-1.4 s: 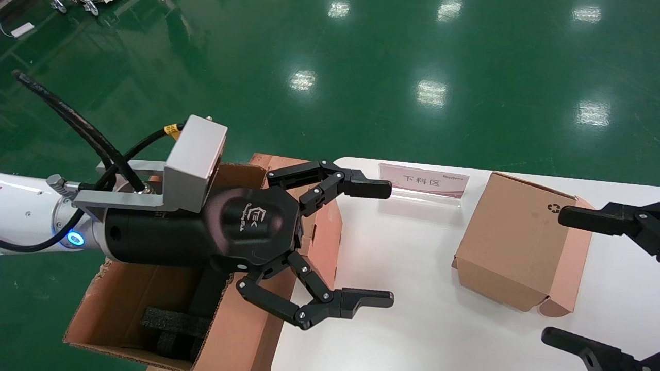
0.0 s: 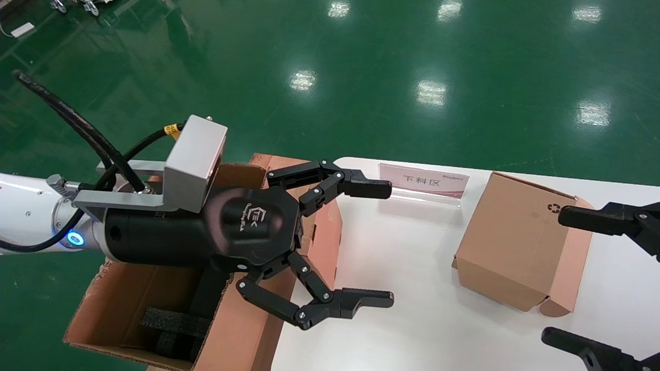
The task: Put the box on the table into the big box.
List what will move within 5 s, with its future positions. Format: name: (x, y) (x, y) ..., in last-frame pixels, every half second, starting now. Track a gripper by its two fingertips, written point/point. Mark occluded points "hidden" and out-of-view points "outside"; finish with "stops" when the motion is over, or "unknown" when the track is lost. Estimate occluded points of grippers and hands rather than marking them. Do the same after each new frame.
robot's left gripper: (380, 299)/(382, 204) (376, 278)/(374, 198) (355, 221)/(343, 160) (341, 204)/(325, 156) (330, 195)/(309, 159) (329, 196)/(302, 168) (302, 197)/(269, 169) (299, 213)/(264, 186) (308, 232)/(271, 208) (322, 231)/(282, 212) (327, 234)/(287, 218)

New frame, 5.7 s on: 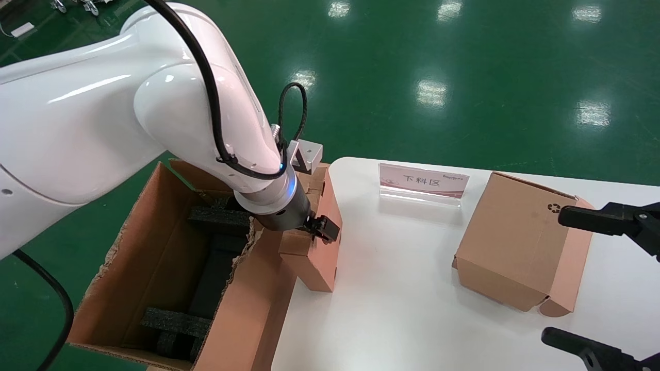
narrow closed cardboard box: (312, 228) (311, 224) (310, 220) (304, 197) (283, 94) (222, 63) (163, 62) (128, 118) (100, 189) (72, 260) (102, 250)
robot's left gripper: (327, 238)/(287, 223) (324, 238)/(290, 225) (317, 236)/(298, 228) (311, 208)/(301, 204) (280, 116)/(270, 113) (209, 70)/(198, 65) (142, 70)/(130, 66) (128, 113)/(118, 110) (131, 192)/(121, 187) (78, 253)/(66, 249) (100, 243)/(88, 241)
robot's right gripper: (628, 358)/(634, 239) (628, 358)/(634, 239) (621, 348)/(628, 242) (603, 317)/(608, 258) (597, 293)/(599, 276) (597, 287)/(598, 281) (597, 289)/(598, 280) (599, 305)/(603, 266) (612, 335)/(619, 248) (626, 354)/(632, 240) (628, 357)/(634, 239)

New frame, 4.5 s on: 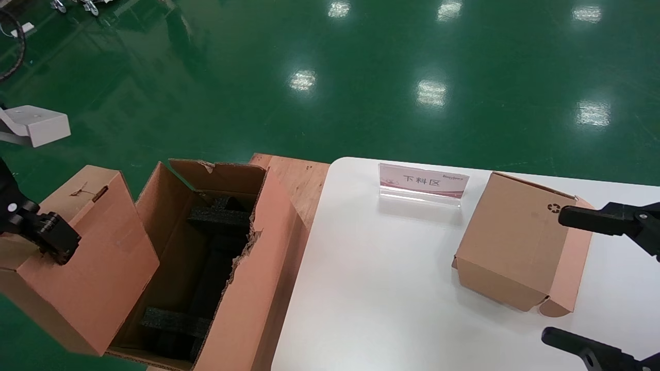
narrow closed cardboard box: (72, 260) (102, 250) (132, 241) (162, 232) (164, 240) (160, 242) (156, 239) (155, 230) (157, 227) (157, 227) (159, 233)
robot's left gripper: (78, 253)/(66, 249) (100, 243)/(88, 241) (139, 229)/(130, 227) (151, 236)/(143, 233) (155, 245)/(147, 242) (153, 248)/(145, 245) (151, 245)/(143, 242) (152, 231)/(144, 228) (154, 225)/(146, 222) (153, 223)/(145, 221) (155, 230)/(147, 227)

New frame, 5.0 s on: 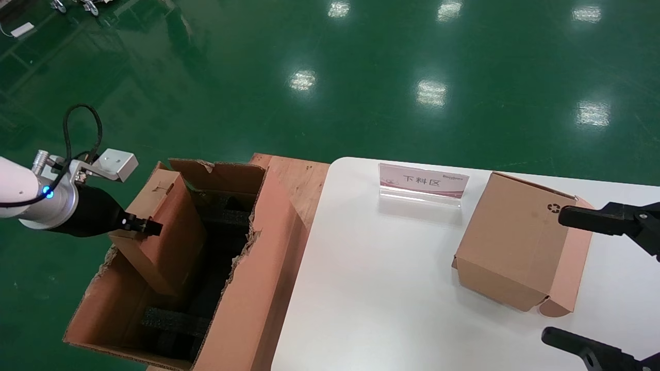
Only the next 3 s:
narrow closed cardboard box: (159, 233) (161, 240) (162, 246) (161, 248) (162, 250) (174, 264) (192, 286)
robot's left gripper: (155, 230)/(147, 227) (161, 242)/(153, 239) (158, 249)/(151, 247) (156, 251)/(149, 249) (156, 252)/(149, 250) (159, 253)/(144, 248) (166, 253)/(137, 245)

